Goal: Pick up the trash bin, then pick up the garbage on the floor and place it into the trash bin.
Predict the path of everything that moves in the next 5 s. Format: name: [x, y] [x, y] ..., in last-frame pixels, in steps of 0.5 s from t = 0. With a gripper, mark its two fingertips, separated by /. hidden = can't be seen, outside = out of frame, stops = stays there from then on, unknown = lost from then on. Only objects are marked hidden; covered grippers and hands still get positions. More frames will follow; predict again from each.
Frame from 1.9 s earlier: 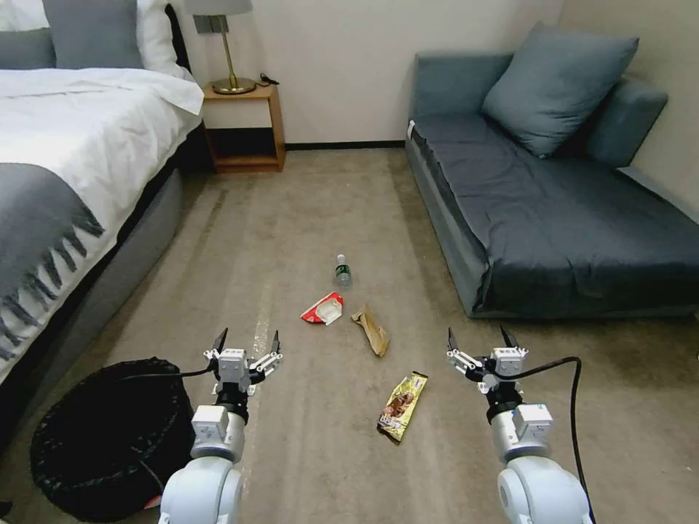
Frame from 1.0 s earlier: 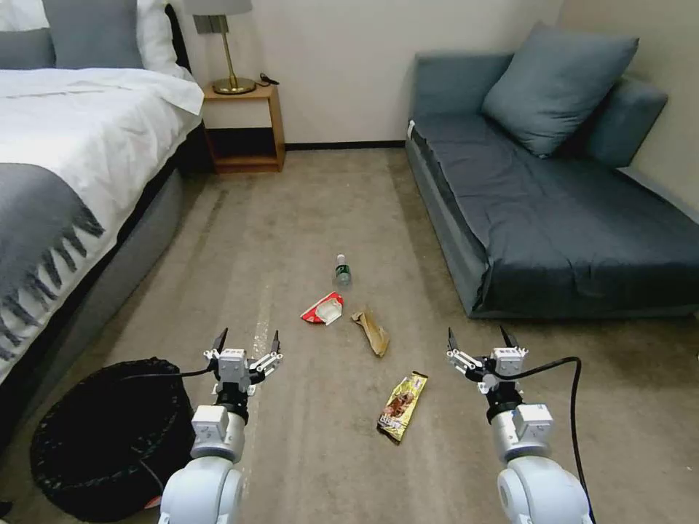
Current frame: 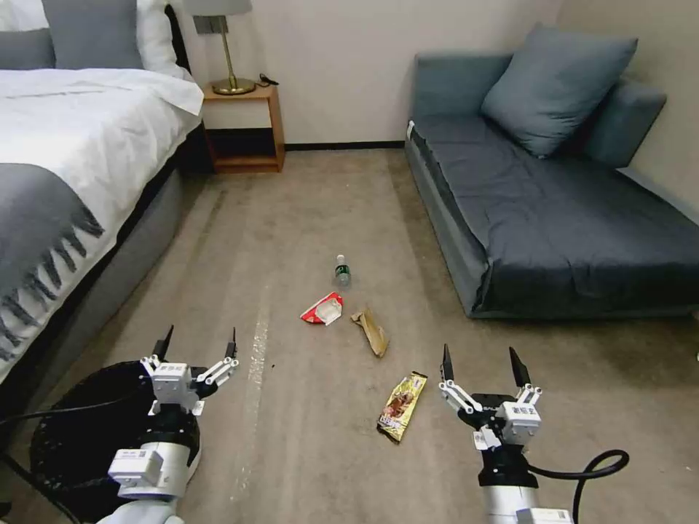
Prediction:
trash bin with black liner: [116, 440] [116, 440] [116, 440] [116, 440] [116, 440] [116, 440] [123, 430] [133, 419] [135, 403] [132, 396] [134, 404]
robot's left gripper: [174, 330]/[234, 331] [154, 337]/[215, 337] [89, 356]/[148, 348] [20, 372]/[84, 365] [34, 410]/[90, 401] [54, 414]/[99, 406] [78, 410]/[94, 407] [85, 407]/[92, 406] [76, 379]/[79, 379] [67, 379]/[70, 378] [69, 388]/[72, 388]
robot's right gripper: [511, 351]/[447, 348] [508, 350]/[446, 347] [508, 353]/[450, 348] [503, 355]/[447, 349] [503, 357]/[448, 350] [506, 359]/[451, 351] [506, 358]/[451, 350] [506, 359]/[450, 351] [504, 361]/[448, 353] [470, 371]/[421, 367] [441, 383]/[403, 388]

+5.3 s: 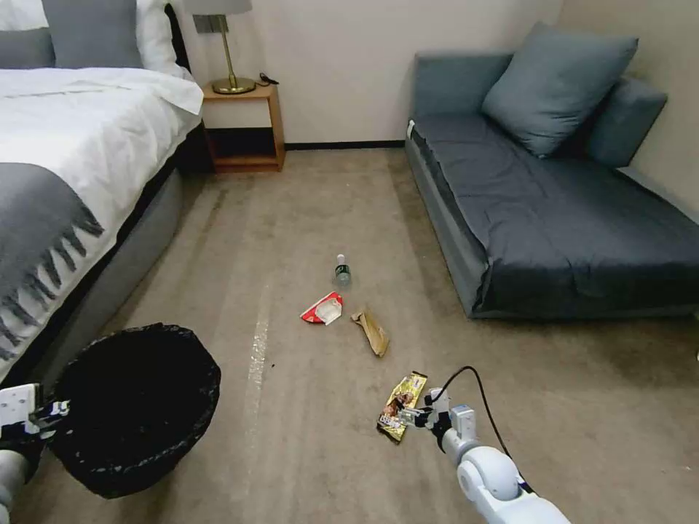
trash bin with black liner: [135, 409] [136, 406] [137, 405] [142, 404] [147, 408] [150, 411] [152, 413] [155, 414] [157, 415] stops
yellow snack wrapper: [402, 407] [402, 407] [401, 408] [400, 400] [340, 349] [235, 352] [150, 373] [169, 403] [168, 421] stops
robot's left gripper: [66, 391]/[70, 390] [69, 387]/[72, 386] [67, 387]/[70, 386] [74, 387]/[77, 386] [83, 390]/[86, 390] [84, 397]/[87, 396] [88, 394]/[91, 394] [93, 397]/[96, 396] [91, 399]/[94, 398] [97, 400]/[100, 399] [92, 402]/[95, 401]
robot's right gripper: [430, 393]/[395, 400] [425, 399]/[391, 407] [415, 405]/[398, 409] [407, 404]/[407, 404] [356, 339]/[356, 339] [226, 332]/[226, 332] [162, 365]/[162, 365] [190, 352]/[167, 370] [330, 302]/[285, 327] [449, 352]/[397, 365] [438, 359]/[387, 372]

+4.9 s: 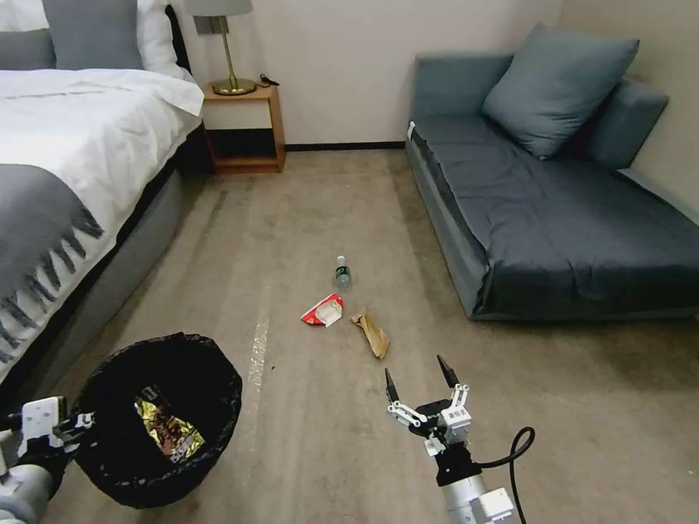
trash bin with black liner: [157, 419] [157, 418] [152, 422] [146, 426] [142, 429] [140, 432] stops
yellow snack wrapper: [168, 426] [168, 424] [163, 428] [157, 433] [153, 437] [151, 439] [150, 441] [152, 441] stops
crumpled brown paper bag: [372, 334] [374, 360] [376, 396] [379, 432] [380, 454] [379, 453] [379, 452] [378, 452] [346, 392] [246, 376] [146, 360]
red and white wrapper: [323, 311] [321, 334] [319, 365] [317, 395] [316, 413] stops
clear plastic bottle with green label: [343, 274] [342, 293] [341, 316] [340, 340] [340, 354] stops
robot's left gripper: [92, 402]/[95, 401] [92, 402]/[95, 402] [91, 405]/[94, 405] [83, 409]/[86, 409] [74, 416]/[77, 415] [70, 422]/[73, 421] [72, 420]/[75, 420] [74, 420]/[77, 419] [75, 421]/[78, 420] [72, 429]/[75, 428] [77, 425]/[80, 424]
robot's right gripper: [439, 359]/[388, 372] [435, 359]/[385, 372] [430, 361]/[382, 373] [422, 369]/[376, 383] [411, 402]/[374, 421] [399, 432]/[367, 448] [385, 438]/[371, 446] [380, 443]/[380, 443] [355, 388]/[355, 388] [235, 357]/[234, 357] [138, 351]/[138, 351]

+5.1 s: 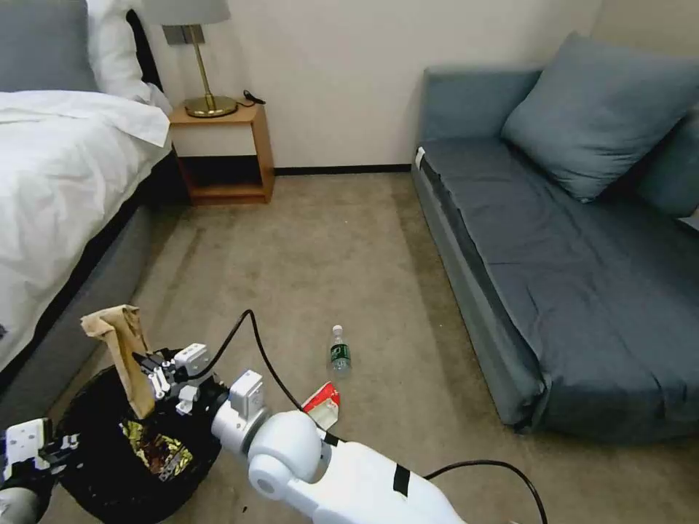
trash bin with black liner: [141, 437] [143, 434] [144, 432] [142, 432] [139, 431] [136, 432] [131, 431] [127, 429] [123, 430] stops
yellow snack wrapper: [155, 443] [156, 442] [156, 441] [154, 440] [151, 439] [148, 440] [144, 439] [141, 438] [137, 439] stops
crumpled brown paper bag: [126, 357] [143, 403] [161, 449] [158, 447] [156, 446] [154, 446] [151, 445] [148, 444] [145, 445] stops
red and white wrapper: [316, 412] [316, 412] [316, 412] [315, 416] [315, 421] [314, 430] [313, 450] [311, 464] stops
clear plastic bottle with green label: [340, 353] [340, 353] [340, 353] [340, 356] [340, 360] [340, 367] [340, 382] [340, 393] stops
robot's left gripper: [77, 425]/[80, 424] [77, 424]/[80, 423] [80, 419]/[83, 418] [78, 423]/[81, 422] [73, 422]/[76, 421] [71, 420]/[74, 419] [63, 421]/[66, 420] [59, 421]/[62, 420] [53, 423]/[56, 422] stops
robot's right gripper: [137, 355]/[136, 355] [145, 374]/[134, 381] [225, 347]/[185, 376] [326, 345]/[279, 379] [343, 369]/[299, 403] [340, 383]/[299, 419] [339, 400]/[302, 438] [344, 419]/[326, 468] [326, 439]/[319, 488] [327, 455]/[325, 481] [325, 467]/[325, 467]

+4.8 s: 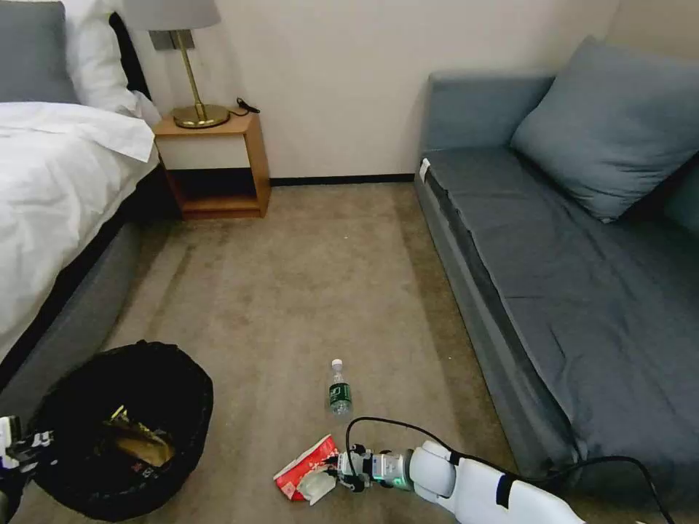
trash bin with black liner: [121, 430] [122, 433] [129, 436] [140, 438] [143, 433] [144, 430] [141, 430] [132, 435] stops
yellow snack wrapper: [134, 439] [135, 443] [143, 445] [153, 448] hidden hidden [146, 430] [137, 435] stops
crumpled brown paper bag: [143, 445] [143, 451] [151, 452] [161, 455] [161, 450] [159, 445] [154, 439] [145, 443] stops
red and white wrapper: [309, 472] [310, 454] [272, 357] [192, 360] [162, 397] [152, 425] [176, 439] [168, 443] stops
clear plastic bottle with green label: [340, 392] [340, 392] [340, 392] [340, 392] [340, 392] [340, 392] [340, 392] hidden [340, 392] [337, 383] [334, 373]
robot's left gripper: [50, 422]/[53, 420] [51, 426]/[55, 425] [59, 429]/[62, 428] [71, 431]/[74, 429] [79, 423]/[82, 422] [80, 420]/[83, 419] [74, 422]/[77, 421] [59, 430]/[62, 429] stops
robot's right gripper: [325, 462]/[324, 471] [325, 455]/[325, 455] [297, 377]/[297, 377] [219, 374]/[219, 374] [156, 399]/[155, 399] [163, 395]/[140, 419] [268, 349]/[228, 379] [333, 359]/[299, 381] [353, 369]/[322, 387] [355, 381]/[329, 396] [345, 389]/[335, 395]

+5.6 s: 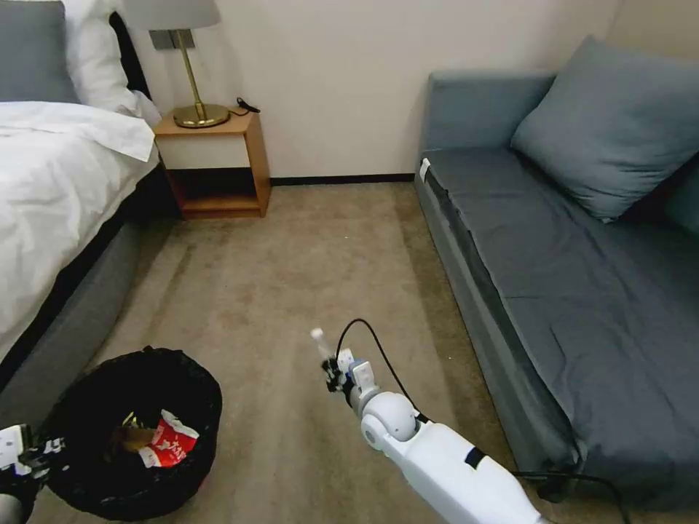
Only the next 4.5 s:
trash bin with black liner: [132, 435] [138, 433] [139, 431] [140, 431] [142, 429] [146, 425] [143, 421] stops
crumpled brown paper bag: [146, 442] [151, 441] [153, 440] [154, 441] [156, 440] [160, 437] [159, 435] [156, 437] [158, 441] [154, 438]
clear plastic bottle with green label: [330, 360] [235, 339] [145, 372] [159, 414] [155, 415] [157, 410] [157, 408] [156, 412] [160, 419] [153, 420]
robot's left gripper: [62, 429]/[65, 428] [69, 428]/[72, 426] [69, 426]/[72, 425] [71, 426]/[74, 424] [73, 425]/[75, 424] [80, 420]/[83, 419] [78, 424]/[80, 423] [73, 429]/[75, 427] [83, 438]/[88, 434] [41, 451]/[78, 425]
robot's right gripper: [330, 359]/[322, 362] [236, 339]/[226, 345] [154, 370]/[142, 380] [169, 368]/[134, 397] [197, 350]/[144, 394] [318, 308]/[273, 335] [455, 321]/[405, 331] [479, 337]/[428, 345] stops

